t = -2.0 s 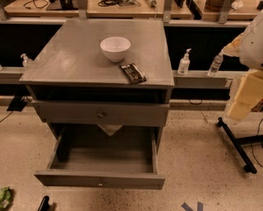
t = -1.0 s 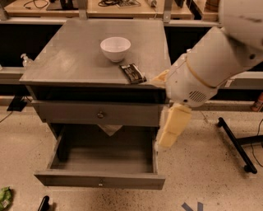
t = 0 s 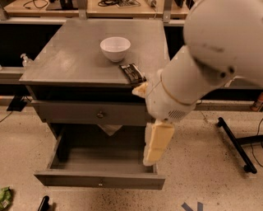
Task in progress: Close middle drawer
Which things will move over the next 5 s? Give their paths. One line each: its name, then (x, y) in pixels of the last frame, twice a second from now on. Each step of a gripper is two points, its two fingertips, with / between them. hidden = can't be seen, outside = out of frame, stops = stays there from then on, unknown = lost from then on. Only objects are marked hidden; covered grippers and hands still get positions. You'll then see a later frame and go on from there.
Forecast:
robot gripper: (133, 92)/(148, 164) (125, 122)/(138, 185) (120, 137)/(132, 194) (117, 146)/(129, 198) (115, 153)/(126, 201) (116, 156)/(126, 201) (122, 155)/(131, 196) (128, 154)/(134, 191) (131, 153)/(136, 189) (131, 152)/(136, 186) (131, 152)/(136, 185)

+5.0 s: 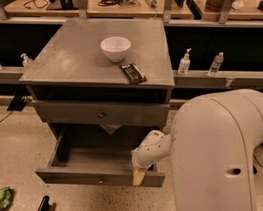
gray drawer with metal knob: (104, 155) (104, 154) (105, 152) (105, 149) stops
robot gripper: (131, 152)/(136, 185) (132, 152)/(135, 184) (134, 153)/(135, 179) (131, 150)/(133, 178) (126, 148)/(127, 184) (119, 155)/(120, 186) (111, 176)/(111, 183) (119, 176)/(119, 179) (131, 174)/(131, 177) (131, 174)/(131, 176) (129, 175)/(129, 177)

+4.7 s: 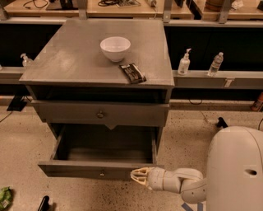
gray drawer with metal knob: (105, 149) (105, 148) (105, 147) (106, 147) (106, 143) (107, 139) (107, 135) (108, 132) (108, 129) (108, 128) (109, 125)
robot gripper: (131, 174)/(131, 176) (128, 175)/(128, 178) (124, 176)/(124, 179) (120, 177)/(120, 179) (118, 175)/(119, 177) (119, 171)/(119, 173) (120, 165)/(121, 167) (122, 159)/(122, 161) (123, 153)/(123, 155) (122, 150)/(122, 152) (121, 145)/(122, 148)

